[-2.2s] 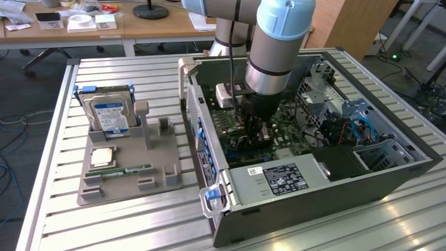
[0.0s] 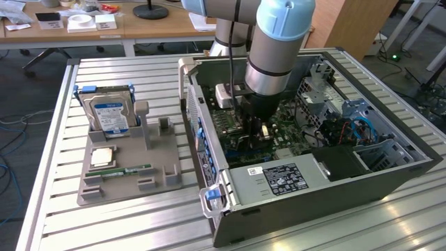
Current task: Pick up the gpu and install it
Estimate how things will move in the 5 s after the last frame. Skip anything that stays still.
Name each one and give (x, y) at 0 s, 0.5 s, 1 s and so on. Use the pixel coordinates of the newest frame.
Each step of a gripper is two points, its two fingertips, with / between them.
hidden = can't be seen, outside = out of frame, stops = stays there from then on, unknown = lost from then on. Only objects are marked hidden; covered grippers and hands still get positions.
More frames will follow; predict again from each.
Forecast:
gripper: (244, 137)/(248, 148) (243, 134)/(249, 150) (244, 133)/(249, 149) (245, 129)/(251, 145) (246, 124)/(252, 140) (248, 118)/(254, 134) (249, 112)/(256, 128) (251, 107)/(258, 123) stops

